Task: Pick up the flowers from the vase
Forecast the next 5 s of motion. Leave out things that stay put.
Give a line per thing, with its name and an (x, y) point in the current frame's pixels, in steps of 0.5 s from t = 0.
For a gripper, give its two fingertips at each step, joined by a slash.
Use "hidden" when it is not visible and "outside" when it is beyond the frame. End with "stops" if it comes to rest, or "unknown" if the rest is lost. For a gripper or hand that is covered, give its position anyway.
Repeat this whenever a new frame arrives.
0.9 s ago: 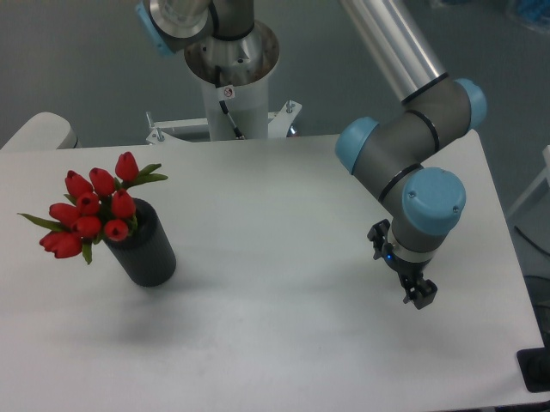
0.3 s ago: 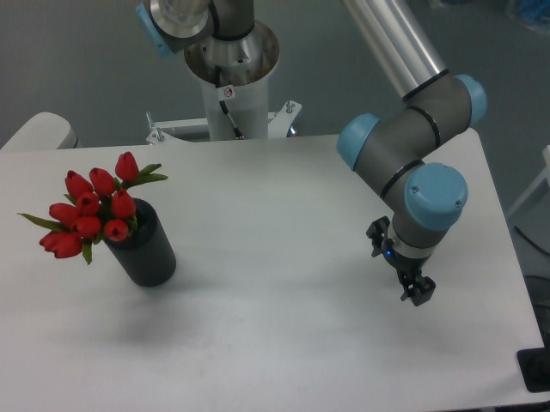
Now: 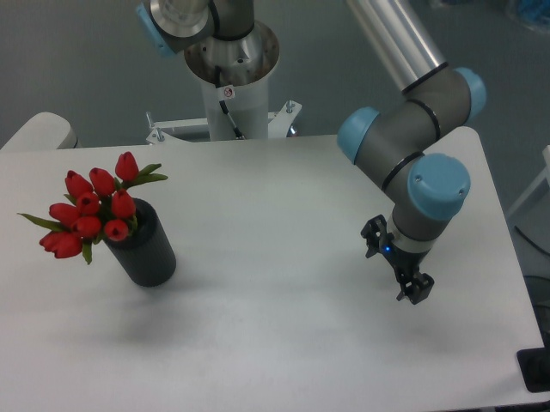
red tulip bouquet: (95, 209) (95, 209) (95, 209) (95, 209) (95, 209) (95, 209) (90, 207) (84, 206) (81, 204) (94, 201) (108, 198)
black cylindrical vase: (141, 243) (141, 243) (141, 243) (141, 243) (141, 243) (141, 243) (139, 244) (136, 245) (134, 246) (136, 239) (138, 232)
gripper: (400, 297)/(371, 257) (384, 281)/(351, 243) (310, 256)/(278, 218) (237, 218)/(207, 178) (166, 212)/(138, 167) (153, 231)/(128, 184) (141, 238)/(118, 190) (123, 237)/(104, 191) (104, 222)/(98, 207) (104, 215)/(101, 210) (115, 203)/(112, 198)

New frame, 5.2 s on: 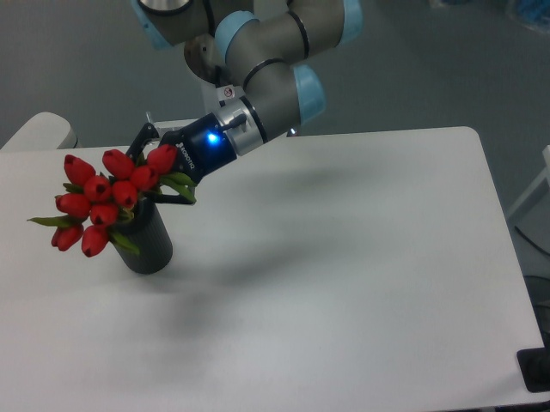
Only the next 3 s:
red tulip bouquet: (113, 197) (138, 184) (164, 172) (201, 189) (254, 240) (307, 291) (334, 287)
gripper: (117, 198)/(114, 193) (127, 187)/(124, 181) (152, 178)/(148, 171) (185, 174)/(180, 167) (256, 259)/(250, 255) (314, 274)/(311, 272) (351, 257)/(351, 257)

